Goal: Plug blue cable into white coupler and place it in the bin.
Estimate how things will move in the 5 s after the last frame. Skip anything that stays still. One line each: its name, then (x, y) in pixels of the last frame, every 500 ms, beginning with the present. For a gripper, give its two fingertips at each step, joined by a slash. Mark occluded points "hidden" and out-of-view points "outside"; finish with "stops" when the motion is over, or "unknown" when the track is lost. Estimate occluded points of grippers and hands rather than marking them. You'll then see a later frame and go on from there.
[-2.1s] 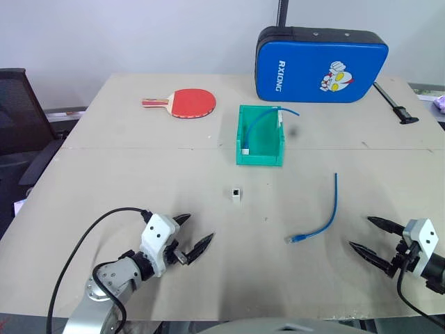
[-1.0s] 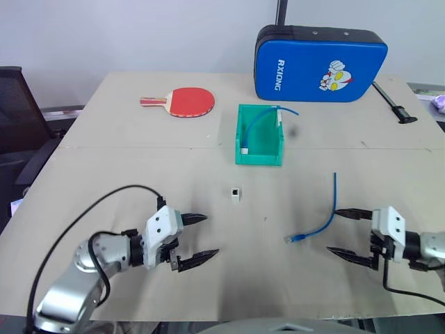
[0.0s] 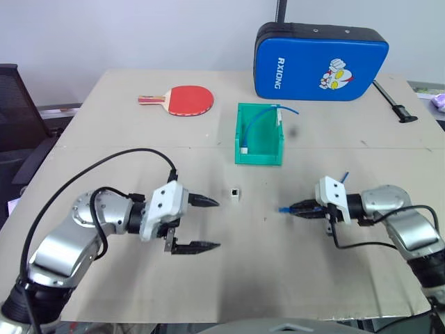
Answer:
blue network cable: (318, 205) (308, 184) (309, 185) (309, 185) (309, 186) (320, 168) (337, 135) (350, 120) (347, 118) (342, 121) (342, 127)
left gripper: (220, 205)/(221, 244) (229, 173)/(231, 207) (263, 164)/(265, 194) (271, 175)/(272, 202) (276, 181)/(277, 195) (290, 170)/(291, 175) (312, 145)/(312, 149) (316, 142)/(317, 145) (315, 140)/(316, 143) (286, 135)/(293, 148) (257, 148)/(268, 161)
right gripper: (289, 207)/(290, 212) (284, 181)/(280, 196) (315, 192)/(301, 218) (334, 199)/(314, 223) (336, 201)/(315, 225) (329, 177)/(313, 194) (317, 141)/(309, 146) (320, 135)/(316, 138) (318, 132)/(315, 135) (319, 133)/(316, 135) (316, 142)/(313, 145)

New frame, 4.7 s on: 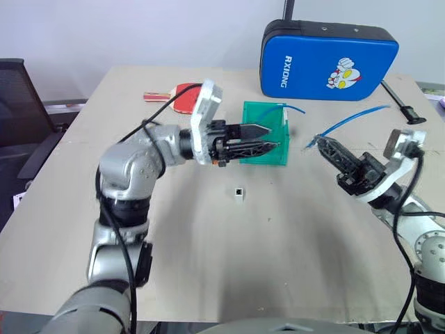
blue network cable: (344, 122) (341, 130) (339, 139) (340, 142) (342, 142) (323, 126) (299, 108) (291, 103) (293, 107) (285, 104) (285, 111)
small white coupler: (238, 193) (238, 193) (238, 193) (241, 193) (242, 193) (245, 179) (250, 162) (251, 156) (251, 157) (251, 160) (254, 166)
left gripper: (271, 130)/(280, 144) (248, 159)/(260, 172) (224, 189)/(241, 200) (236, 194)/(253, 203) (238, 188)/(253, 194) (242, 174)/(255, 179) (247, 157)/(258, 163) (249, 152)/(258, 157) (248, 152)/(258, 158) (249, 156)/(257, 161) (252, 162)/(260, 168)
right gripper: (318, 136)/(316, 138) (315, 146)/(312, 149) (311, 156)/(308, 159) (315, 159)/(311, 162) (316, 159)/(313, 162) (293, 151)/(290, 154) (265, 141)/(261, 145) (254, 139)/(250, 144) (257, 143)/(252, 149) (256, 147)/(252, 153) (259, 153)/(255, 159)

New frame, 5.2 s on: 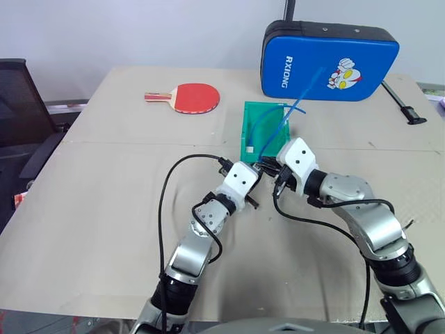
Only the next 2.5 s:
blue network cable: (286, 116) (286, 113) (284, 110) (300, 109) (288, 91) (273, 106)
small white coupler: (257, 169) (257, 167) (254, 161) (265, 161) (257, 138) (256, 141)
left gripper: (254, 166)/(262, 171) (254, 164)/(263, 169) (252, 157)/(260, 163) (255, 148)/(272, 163) (233, 156)/(253, 171) (205, 136)/(226, 151)
right gripper: (261, 157)/(258, 163) (262, 155)/(258, 161) (259, 149)/(255, 155) (270, 148)/(266, 154) (264, 122)/(259, 128) (268, 113)/(255, 120)

